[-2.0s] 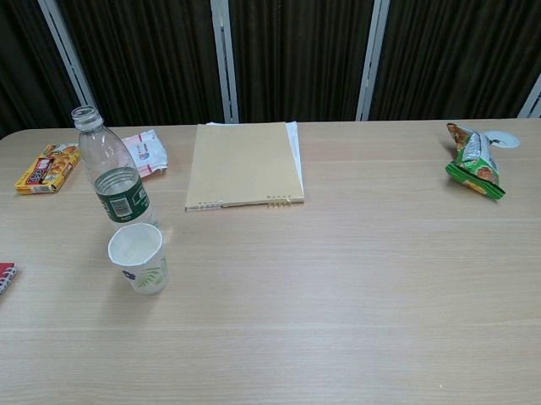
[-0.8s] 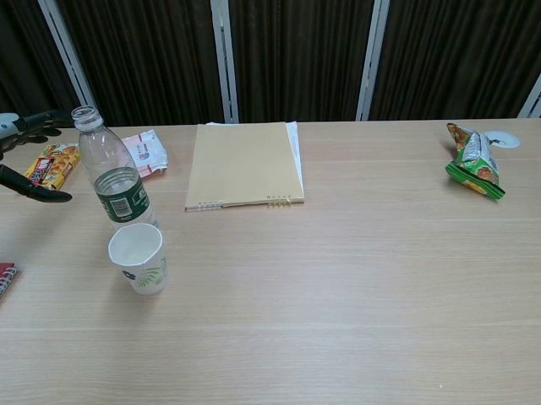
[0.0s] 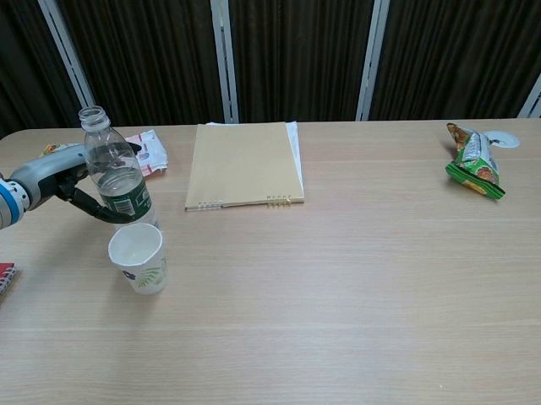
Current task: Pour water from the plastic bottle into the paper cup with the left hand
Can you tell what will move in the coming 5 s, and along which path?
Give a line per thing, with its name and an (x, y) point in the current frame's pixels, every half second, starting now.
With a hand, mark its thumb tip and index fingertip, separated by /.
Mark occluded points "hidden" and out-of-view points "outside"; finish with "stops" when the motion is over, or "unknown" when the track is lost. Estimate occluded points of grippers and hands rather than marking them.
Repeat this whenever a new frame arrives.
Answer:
clear plastic bottle with green label: (118, 175) (120, 175) (124, 173) (130, 162) (115, 145) (75, 168) (58, 197) (72, 197) (76, 196) (74, 194) (74, 191)
left five-fingered robot hand: (132, 219)/(140, 148) (140, 218)/(148, 151) (153, 214)/(161, 162) (155, 193)/(163, 175) (138, 174)/(148, 159) (90, 199)/(105, 182) (69, 225)/(87, 202) (77, 221)/(100, 183) (77, 218)/(105, 177) (71, 215)/(104, 175) (69, 211)/(104, 171)

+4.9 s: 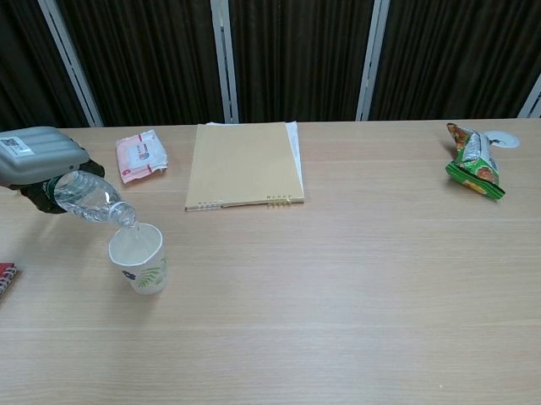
clear plastic bottle with green label: (74, 192) (75, 190) (77, 173) (92, 126) (111, 121) (107, 150) (108, 167) (110, 173) stops
left five-fingered robot hand: (68, 211)/(104, 171) (71, 211)/(107, 170) (82, 199)/(108, 160) (112, 160)/(127, 142) (142, 139)/(148, 128) (138, 168)/(141, 156) (139, 188)/(144, 176) (140, 192)/(136, 158) (129, 192)/(124, 141) (75, 184)/(76, 112) (19, 179)/(20, 83)

